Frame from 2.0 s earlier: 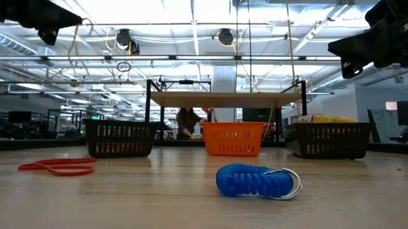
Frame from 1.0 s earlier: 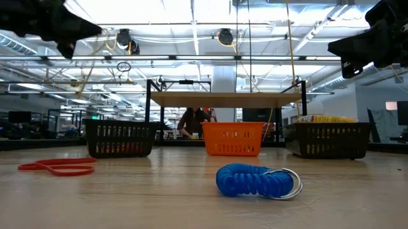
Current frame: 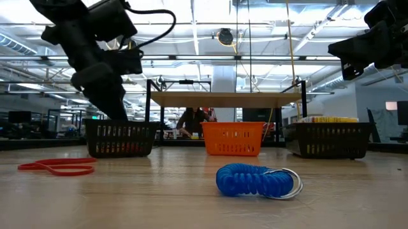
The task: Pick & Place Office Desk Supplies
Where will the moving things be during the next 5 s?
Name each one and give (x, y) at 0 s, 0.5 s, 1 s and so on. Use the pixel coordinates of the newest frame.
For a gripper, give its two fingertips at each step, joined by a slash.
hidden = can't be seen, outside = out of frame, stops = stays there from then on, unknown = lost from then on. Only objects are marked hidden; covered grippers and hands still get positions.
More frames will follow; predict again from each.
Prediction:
tan rubber band: (122, 136) (121, 142) (120, 148) stops
robot's left gripper: (129, 127)/(129, 127) (129, 122)/(127, 121) (135, 42)/(129, 31) (117, 22)/(117, 22) (104, 35)/(104, 35) (103, 50)/(103, 50) (101, 58)/(101, 58) (99, 71)/(99, 71) (99, 44)/(99, 44) (111, 24)/(111, 24) (101, 63)/(100, 63)
robot's right gripper: (329, 41)/(329, 41) (329, 41)/(329, 41) (330, 44)/(329, 44) (330, 45)/(330, 46) (330, 46)/(330, 46) (330, 46)/(330, 46) (330, 46)/(330, 46) (330, 48)/(330, 48) (330, 45)/(329, 45) (330, 47)/(330, 48) (310, 37)/(309, 37)

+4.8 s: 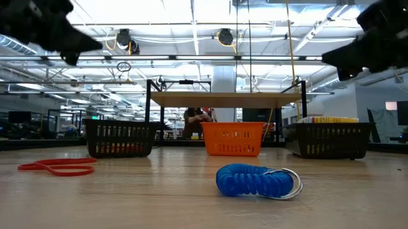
blue coil keychain: (258, 181) (258, 181) (258, 181) (260, 181) (261, 179) hidden hidden (333, 3) (311, 2) (256, 39) (236, 105)
robot's left gripper: (103, 44)/(103, 44) (101, 69)/(100, 68) (101, 68)/(101, 67) (102, 67)/(101, 66) (102, 67)/(101, 66) (101, 68)/(101, 67) (101, 68)/(100, 67) (101, 68)/(101, 67) (101, 68)/(101, 67) (103, 61)/(103, 60) (103, 62)/(102, 61)
robot's right gripper: (325, 42)/(325, 42) (280, 30)/(277, 34) (243, 93)/(231, 94) (250, 139)/(232, 136) (267, 159)/(254, 156) (218, 53)/(217, 54) outside outside outside (258, 25)/(258, 26) (242, 88)/(242, 88)

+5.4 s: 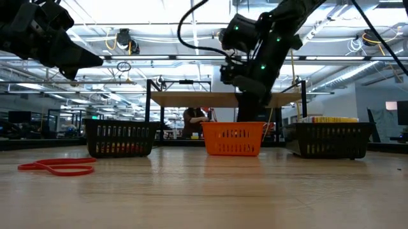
red rubber band: (59, 167) (59, 167) (59, 167) (59, 167) (59, 167) (59, 167) (68, 112) (76, 56) (88, 36) (103, 70) (120, 118)
robot's left gripper: (103, 62)/(102, 61) (101, 66)/(100, 65) (98, 71)/(97, 71) (56, 70)/(34, 64) (75, 154)/(36, 165) (34, 196)/(25, 198) (87, 0)/(87, 0) outside (85, 25)/(85, 25) (112, 46)/(112, 46) (131, 119)/(131, 119)
robot's right gripper: (240, 118)/(241, 118) outside/(255, 4) (313, 2)/(313, 2) (316, 16)/(316, 16) (317, 16)/(317, 16) (317, 18)/(317, 18) (317, 18)/(317, 18) (317, 23)/(317, 24) (316, 27)/(316, 27) (314, 28)/(314, 28) (311, 33)/(311, 33)

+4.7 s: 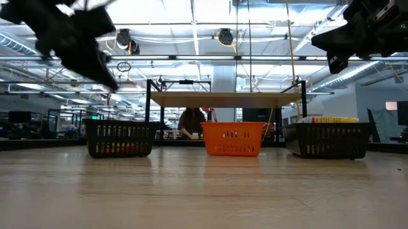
red rubber band: (110, 93) (127, 135) (123, 145) stops
robot's left gripper: (120, 83)/(120, 83) (132, 120)/(131, 120) (127, 71)/(116, 61) (89, 15)/(82, 7) (86, 24)/(86, 23) (86, 24)/(86, 23) (86, 24)/(85, 23) (86, 24)/(85, 22) (86, 24)/(85, 22) (89, 6)/(88, 4) (119, 60)/(119, 59)
robot's right gripper: (312, 31)/(312, 31) (311, 34)/(311, 34) (311, 35)/(311, 35) (311, 35)/(311, 35) (310, 35)/(310, 35) (307, 51)/(307, 51) (306, 46)/(306, 46) (306, 46)/(306, 46) (306, 47)/(306, 47) (306, 46)/(306, 46) (306, 50)/(306, 50)

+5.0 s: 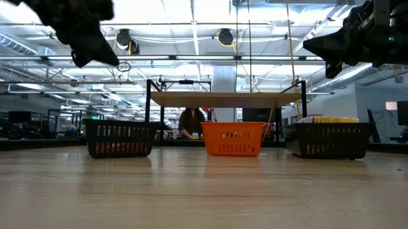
black plastic basket: (120, 138) (120, 138) (119, 138) (116, 98) (146, 39) (178, 52) (187, 81) (186, 85) (185, 84) (182, 83) (182, 83)
robot's left gripper: (119, 60)/(119, 59) (131, 97)/(130, 92) (124, 139)/(124, 143) (107, 128)/(106, 128) (140, 11)/(140, 11) (183, 52)/(183, 52) (189, 87)/(189, 87) (186, 89)/(186, 89) (183, 89)/(183, 89) (182, 89)/(182, 89) (180, 71)/(179, 70)
robot's right gripper: (306, 50)/(306, 50) (306, 55)/(306, 55) (307, 63)/(307, 63) (307, 63)/(306, 63) stops

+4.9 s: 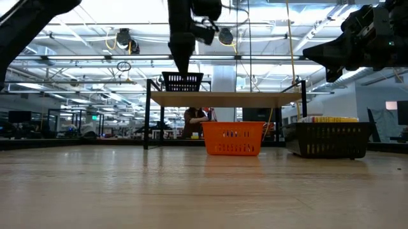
blue coil keychain: (232, 137) (232, 137) (232, 137) (232, 137) (232, 137) (232, 137) (234, 136) (239, 133) (241, 134) (238, 140) (238, 140)
orange plastic basket: (233, 139) (233, 139) (233, 139) (233, 139) (233, 139) (233, 139) (234, 137) (236, 132) (237, 132) (238, 139) (238, 139)
robot's left gripper: (181, 80)/(181, 80) outside (136, 20)/(136, 19) (115, 48)/(114, 48) (114, 64)/(114, 64) (114, 64)/(114, 63) stops
robot's right gripper: (306, 59)/(306, 59) (306, 60)/(306, 60) (306, 61)/(306, 61) (307, 61)/(306, 61) (306, 56)/(306, 56) (283, 45)/(283, 46) (240, 83)/(240, 84) (238, 118)/(240, 117) (238, 113)/(240, 114) stops

